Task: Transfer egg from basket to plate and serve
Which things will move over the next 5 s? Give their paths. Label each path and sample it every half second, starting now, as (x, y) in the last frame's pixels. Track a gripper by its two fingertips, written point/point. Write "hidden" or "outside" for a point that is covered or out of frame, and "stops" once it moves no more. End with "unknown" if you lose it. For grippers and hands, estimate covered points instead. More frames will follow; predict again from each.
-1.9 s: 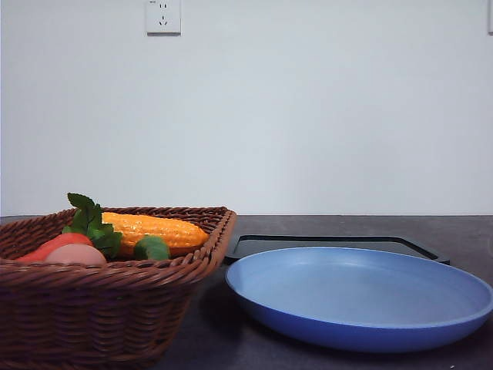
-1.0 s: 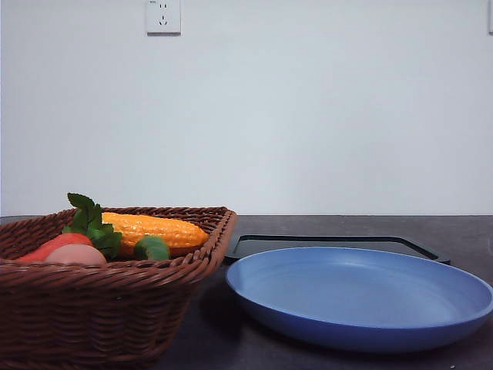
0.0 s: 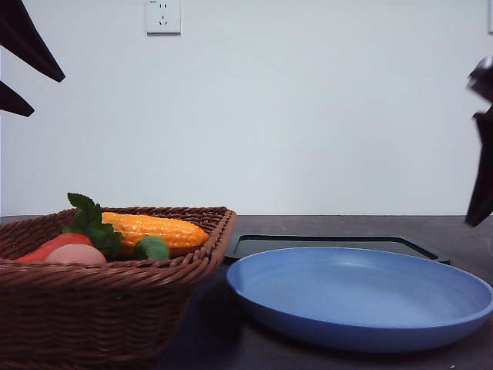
brown egg: (75, 264) (75, 264) (75, 264) (75, 264) (75, 264) (75, 264) (74, 264) (101, 196) (190, 79) (269, 103) (293, 145)
blue plate: (360, 298) (389, 286) (418, 273) (442, 240) (452, 204) (452, 204) (449, 200) (411, 172) (359, 178) (335, 185) (339, 190)
robot's left gripper: (42, 111)/(63, 87) (42, 112)/(63, 87) (47, 111)/(74, 76) (43, 151)/(81, 123) (48, 257)/(96, 242) (68, 299)/(117, 288) (81, 296)/(106, 290) (93, 255)/(113, 250) (210, 47)/(227, 33) (292, 128)/(314, 116) (305, 164)/(340, 149)
robot's right gripper: (462, 228)/(488, 244) (439, 293)/(451, 300) (453, 268)/(453, 268) outside outside outside outside outside (447, 177)/(447, 177) (422, 180)/(422, 180) (434, 186)/(434, 186)

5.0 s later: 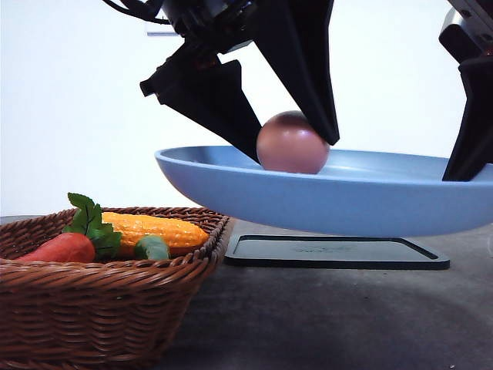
brown egg: (293, 145) (291, 147) (293, 148) (453, 152) (334, 183) (303, 234) stops
blue plate: (339, 190) (335, 183) (334, 182) (344, 183) (343, 190) (334, 234) (330, 237) stops
robot's left gripper: (305, 164)/(340, 149) (303, 169)/(339, 155) (295, 169)/(349, 146) outside outside outside outside outside outside outside (60, 92)/(60, 92)
robot's right gripper: (434, 186)/(434, 186) (430, 182)/(430, 182) (430, 182)/(430, 182) (431, 179)/(431, 179) (403, 181)/(403, 181) (390, 234)/(390, 234) (381, 234)/(398, 245) (412, 153)/(422, 158) outside outside (419, 58)/(419, 58)

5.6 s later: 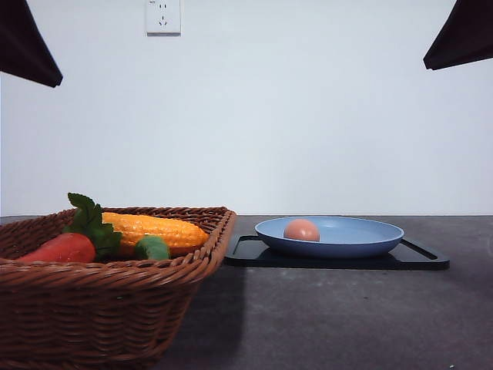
robot's left gripper: (67, 82)/(67, 82) outside outside outside outside stops
robot's right gripper: (420, 52)/(420, 52) (420, 52)/(420, 52) (420, 52)/(420, 52) (420, 52)/(420, 52) (420, 52)/(420, 52) (420, 52)/(420, 52) outside outside outside stops

